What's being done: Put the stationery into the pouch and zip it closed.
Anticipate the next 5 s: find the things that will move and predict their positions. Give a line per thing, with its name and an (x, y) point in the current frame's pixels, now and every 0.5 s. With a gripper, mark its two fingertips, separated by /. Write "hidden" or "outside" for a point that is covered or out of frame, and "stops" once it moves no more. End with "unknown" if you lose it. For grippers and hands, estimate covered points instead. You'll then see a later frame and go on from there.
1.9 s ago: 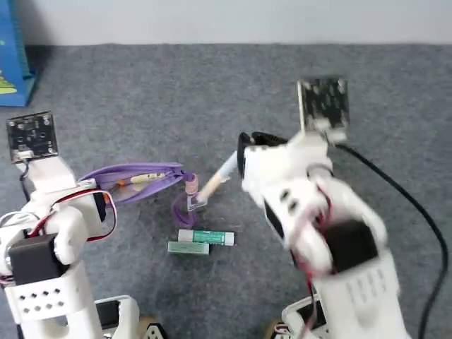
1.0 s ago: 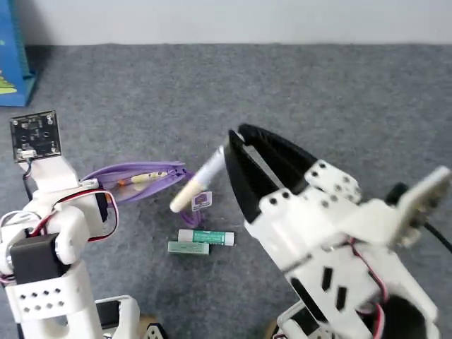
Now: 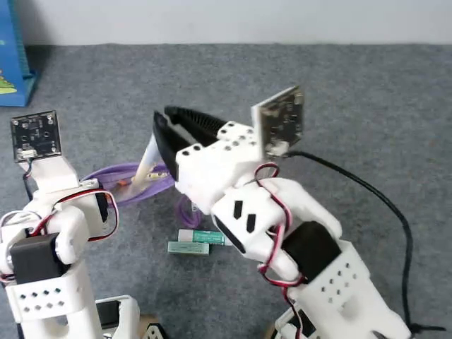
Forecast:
purple-trimmed mesh zipper pouch: (133, 184) (130, 186) (118, 189) (110, 191) (111, 192) (110, 190) (109, 190) (109, 190) (109, 190) (112, 190) (125, 187)
white marker with cream cap: (146, 164) (118, 189) (105, 193) (97, 194) (96, 194) (93, 194) (93, 194) (93, 194) (93, 194) (94, 193) (104, 191)
green and white glue stick: (206, 237) (206, 237) (206, 237) (206, 237) (206, 237) (205, 227) (231, 213) (266, 196) (273, 195) hidden (261, 200)
pale yellow pen: (147, 177) (144, 178) (128, 182) (117, 183) (112, 186) (115, 183) (116, 182) (116, 182) (116, 182) (118, 182) (132, 180)
orange and gray marker: (115, 189) (112, 190) (98, 195) (90, 197) (90, 197) hidden hidden hidden hidden hidden (99, 187)
left gripper: (88, 196)/(93, 194) (85, 196)/(90, 195) (73, 200)/(77, 198) (66, 201)/(71, 199) (66, 201)/(71, 199) (66, 201)/(70, 199) (65, 201)/(69, 199) (65, 201)/(69, 199) (65, 201)/(69, 199) (67, 201)/(71, 199) (80, 197)/(84, 196)
right gripper: (156, 112)/(167, 109) (172, 163)/(207, 146) (217, 201)/(246, 191) (215, 230)/(234, 212) (211, 240)/(226, 220) (209, 235)/(217, 221) (236, 224)/(244, 212) (271, 208)/(280, 196) (265, 207)/(289, 191) (251, 197)/(273, 186) (250, 194)/(264, 187)

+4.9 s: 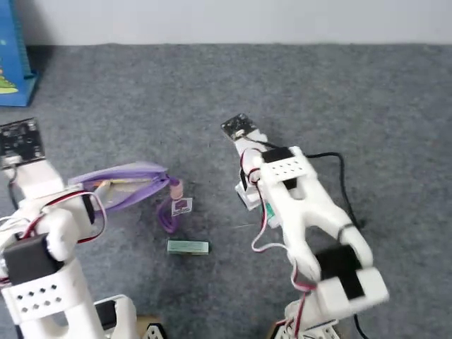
purple-trimmed mesh zipper pouch: (120, 188) (143, 182) (152, 179) (152, 179) (152, 179) (143, 180) (122, 181) (100, 183) stops
white marker with cream cap: (100, 192) (123, 186) (133, 183) (133, 183) (133, 183) (125, 184) (104, 187) (83, 190) stops
green and white glue stick: (265, 203) (247, 187) (207, 174) (166, 163) (158, 161) (150, 166) (122, 175) (93, 184) stops
pale green rectangular eraser: (188, 248) (188, 248) (188, 248) (188, 248) (188, 248) (188, 248) (188, 248) (188, 248) (183, 248) (178, 247) (178, 248)
pale yellow pen: (127, 181) (151, 175) (161, 173) (161, 173) hidden hidden hidden (111, 177) stops
orange and gray marker: (95, 189) (118, 182) (127, 179) (127, 179) (127, 179) (127, 179) hidden hidden hidden hidden hidden
left gripper: (76, 198)/(81, 197) (95, 191)/(100, 190) (103, 188)/(107, 187) (103, 188)/(107, 187) (103, 188)/(107, 187) (96, 189)/(100, 188) (77, 192)/(81, 190) (58, 195)/(62, 193) stops
right gripper: (254, 196)/(267, 190) (234, 185)/(254, 175) (191, 173)/(216, 158) (150, 161)/(174, 145) (139, 158)/(163, 141) (154, 171)/(178, 152) (187, 201)/(213, 183) (220, 232)/(248, 214) (204, 246)/(227, 225) (189, 260)/(206, 237) (180, 255)/(186, 243)

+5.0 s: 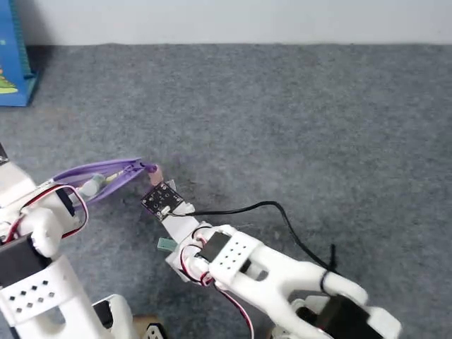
purple-trimmed mesh zipper pouch: (100, 183) (101, 182) (103, 182) (104, 182) (104, 182) (105, 182) (125, 176) (143, 174) (149, 176) (151, 178) (152, 178)
white marker with cream cap: (83, 190) (85, 190) (86, 189) (87, 189) (87, 189) (88, 189) (104, 183) (126, 183) (136, 186) (140, 188) (141, 189)
green and white glue stick: (93, 184) (95, 184) (97, 184) (99, 184) (99, 184) (99, 184) (116, 179) (140, 179) (149, 183) (149, 187) (149, 188)
pale green rectangular eraser: (178, 248) (201, 245) (225, 242) (248, 239) hidden hidden (239, 206) (228, 191) (202, 169) (169, 151) (157, 152)
pale yellow pen: (111, 177) (113, 177) (114, 177) (116, 177) (116, 177) (117, 177) (137, 171) (156, 173) hidden hidden hidden
left gripper: (58, 195)/(62, 193) (60, 194)/(64, 192) (62, 194)/(66, 192) (64, 194)/(68, 191) (64, 194)/(68, 191) (65, 193)/(69, 191) (81, 186)/(85, 184) (93, 177)/(97, 176) (96, 174)/(101, 173) (100, 174)/(104, 174) (101, 174)/(105, 174)
right gripper: (180, 255)/(186, 243) (202, 252)/(209, 241) (225, 248)/(233, 239) (247, 245)/(256, 237) (231, 240)/(252, 225) (232, 231)/(247, 221) (227, 213)/(242, 204) (210, 186)/(229, 175) (185, 162)/(204, 151) (156, 142)/(175, 131) (144, 143)/(163, 134)

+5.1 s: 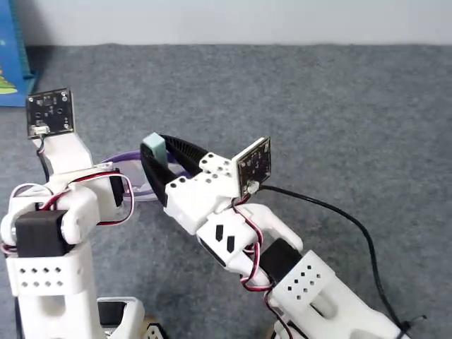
purple-trimmed mesh zipper pouch: (152, 178) (153, 179) (153, 179) (153, 179) (153, 179) (153, 179) (153, 179) (154, 178) (169, 177) (205, 174) (242, 171)
pale green rectangular eraser: (156, 153) (150, 174) (150, 174) (150, 174) (150, 174) (150, 174) (150, 174) (151, 175) (151, 175) hidden hidden
left gripper: (101, 174)/(105, 174) (102, 175)/(106, 174) (102, 175)/(106, 174) (102, 175)/(106, 174) (102, 175)/(106, 174) (102, 175)/(106, 174) (102, 175)/(106, 174) (102, 175)/(106, 174) (124, 165)/(134, 168) (179, 143)/(203, 153) (234, 120)/(271, 138)
right gripper: (143, 145)/(161, 136) (147, 146)/(177, 127) (201, 167)/(229, 155) (210, 190)/(227, 183) (207, 189)/(233, 179) (206, 190)/(231, 181) (205, 191)/(224, 183) (209, 197)/(226, 192) (222, 208)/(239, 203) (227, 214)/(245, 209) (232, 220)/(251, 215)

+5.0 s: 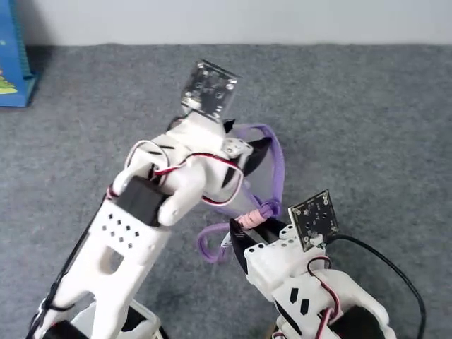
purple-trimmed mesh zipper pouch: (242, 171) (258, 172) (268, 178) (272, 181) (275, 184) (276, 186) (276, 186) (275, 186) (268, 176) (249, 184) (241, 191)
white marker with cream cap: hidden hidden (247, 167) (250, 172) (254, 177) (255, 179) (255, 179) (256, 179) (253, 174) (233, 184) (226, 192)
green and white glue stick: hidden hidden (231, 166) (234, 171) (236, 176) (237, 178) (237, 178) (238, 179) (236, 175) (220, 187) (212, 195)
pale green rectangular eraser: hidden hidden hidden hidden (256, 197) (256, 197) (256, 197) (257, 197) (253, 189) (231, 197) (223, 205)
pale yellow pen: hidden hidden hidden hidden (237, 195) (237, 195) (237, 195) (238, 195) (237, 190) (218, 198) (209, 206)
orange and gray marker: hidden hidden (256, 167) (258, 171) (260, 174) (261, 176) (261, 176) (262, 176) (259, 170) hidden (232, 191)
left gripper: (234, 120)/(271, 138) (258, 150)/(299, 178) (238, 138)/(285, 169) (229, 163)/(268, 198) (219, 187)/(251, 227) (225, 195)/(253, 236) (240, 192)/(268, 232) (259, 200)/(276, 230) (256, 194)/(263, 208) (230, 207)/(235, 217) (222, 215)/(227, 225)
right gripper: (232, 220)/(251, 215) (237, 218)/(256, 213) (239, 214)/(258, 210) (256, 221)/(276, 216) (273, 228)/(293, 222) (277, 232)/(297, 225) (272, 234)/(294, 226) (272, 236)/(294, 229) (289, 228)/(309, 219) (299, 207)/(318, 197) (314, 180)/(335, 171)

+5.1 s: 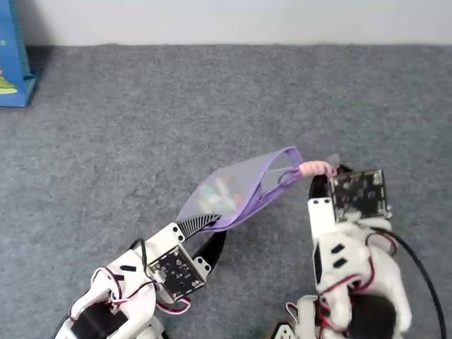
purple-trimmed mesh zipper pouch: (240, 191) (241, 192) (243, 194) (247, 196) (244, 196) (223, 188) (227, 215) (238, 251) stops
white marker with cream cap: (226, 194) (227, 193) (228, 192) (232, 191) (231, 188) (216, 184) (223, 205) (236, 232) stops
green and white glue stick: (210, 196) (211, 194) (211, 192) (213, 188) (211, 184) (201, 187) (208, 200) (218, 215) stops
pale green rectangular eraser: (222, 206) (224, 206) (225, 206) (231, 204) (231, 200) (212, 196) (218, 225) (230, 261) stops
pale yellow pen: (208, 208) (208, 207) (208, 205) (212, 202) (212, 198) (198, 198) (203, 218) (213, 243) stops
orange and gray marker: (232, 191) (233, 190) (234, 190) (238, 190) (244, 191) hidden hidden (242, 223) stops
left gripper: (221, 216)/(226, 227) (220, 216)/(227, 227) (219, 216)/(228, 227) (207, 210)/(230, 229) (184, 201)/(229, 229) (169, 199)/(218, 223) (149, 196)/(200, 214) (127, 194)/(181, 205) (114, 204)/(128, 206) (130, 217)/(135, 217) (132, 224)/(137, 224)
right gripper: (318, 174)/(339, 166) (330, 167)/(347, 162) (342, 161)/(356, 157) (348, 171)/(389, 174) (335, 192)/(417, 199) (308, 193)/(384, 192) (313, 201)/(372, 200) (326, 211)/(364, 212) (321, 218)/(333, 216) (309, 230)/(315, 228) (307, 241)/(313, 239)

